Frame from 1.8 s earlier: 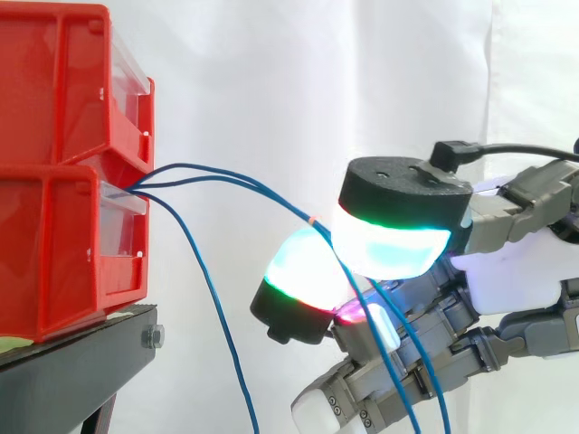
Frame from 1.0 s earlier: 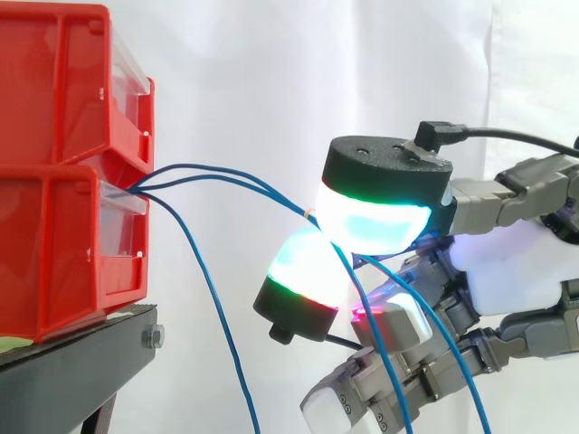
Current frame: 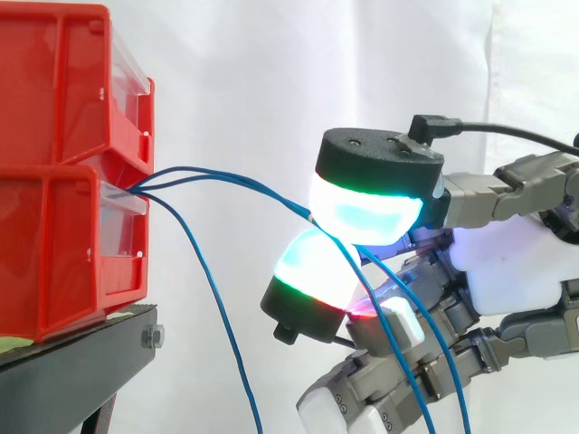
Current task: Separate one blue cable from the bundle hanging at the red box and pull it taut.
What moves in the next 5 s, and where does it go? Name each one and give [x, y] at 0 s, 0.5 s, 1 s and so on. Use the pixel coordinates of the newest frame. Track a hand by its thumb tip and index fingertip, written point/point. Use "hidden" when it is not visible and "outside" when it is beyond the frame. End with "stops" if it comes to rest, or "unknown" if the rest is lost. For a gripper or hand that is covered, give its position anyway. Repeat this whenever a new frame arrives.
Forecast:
blue cable: [335, 230] [335, 216] [334, 218] [333, 218] [334, 218] [344, 210] [359, 196] [373, 183] [361, 181] [351, 193] [345, 219]
blue cable with yellow tag: [321, 229] [326, 224] [319, 222] [322, 223] [323, 223] [307, 233] [282, 248] [257, 264] [241, 269] [243, 270] [244, 274]
robot hand: [327, 220]/[330, 235] [334, 222]/[337, 229] [326, 213]/[329, 230] [320, 208]/[333, 231] [337, 230]/[336, 233] [348, 221]/[342, 224] [351, 185]/[353, 206] [354, 149]/[364, 188] [347, 153]/[366, 191] [340, 162]/[359, 205] [348, 206]/[361, 234]

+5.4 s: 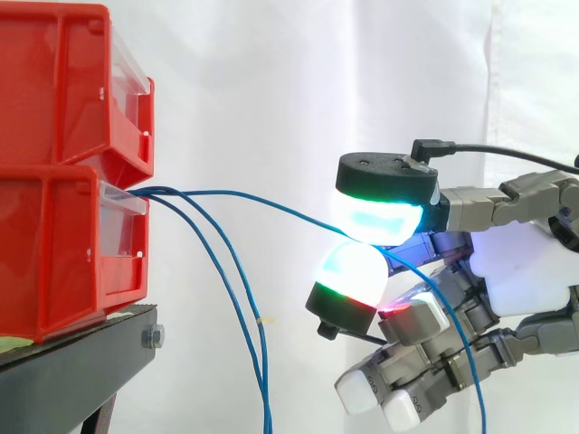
blue cable: [352, 238] [342, 224] [353, 235] [349, 232] [348, 231] [353, 234] [345, 224] [347, 226] [355, 228] [364, 214] [371, 200]
blue cable with yellow tag: [243, 277] [246, 275] [240, 276] [240, 275] [241, 275] [237, 275] [242, 274] [241, 274] [240, 274] [236, 272] [232, 270]
robot hand: [345, 228]/[364, 247] [337, 205]/[360, 242] [340, 224]/[361, 245] [340, 222]/[363, 244] [341, 223]/[365, 246] [343, 224]/[366, 245] [344, 219]/[367, 241] [346, 218]/[367, 242] [347, 217]/[366, 238] [340, 198]/[360, 217] [333, 180]/[354, 199]

